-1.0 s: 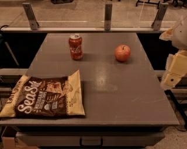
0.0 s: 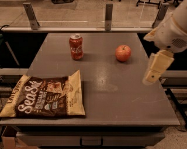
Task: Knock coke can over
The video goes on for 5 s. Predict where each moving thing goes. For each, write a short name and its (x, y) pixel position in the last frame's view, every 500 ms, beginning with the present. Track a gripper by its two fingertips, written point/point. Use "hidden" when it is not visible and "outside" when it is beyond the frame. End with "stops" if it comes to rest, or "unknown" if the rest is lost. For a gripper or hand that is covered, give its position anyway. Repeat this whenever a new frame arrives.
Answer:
red coke can: (76, 47) (76, 47) (76, 47) (76, 47) (75, 47) (74, 48) (78, 44) (83, 37) (95, 43) (105, 58) (107, 66)
robot gripper: (146, 83)/(144, 38) (115, 74)/(116, 36) (94, 64)/(98, 31) (83, 61)/(91, 33) (75, 57)/(83, 37) (69, 53)/(75, 41) (71, 47)/(76, 38) (77, 41)/(81, 32) (90, 49)/(92, 38) (101, 65)/(102, 53) (106, 75)/(104, 59)

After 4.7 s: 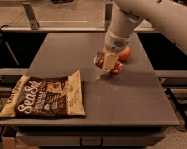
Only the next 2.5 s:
red coke can: (108, 63) (107, 68) (105, 73) (104, 76) stops
robot gripper: (105, 71)/(105, 58) (106, 77)/(103, 59) (107, 82)/(101, 61) (110, 85)/(102, 57) (121, 77)/(112, 45) (144, 60)/(139, 26)

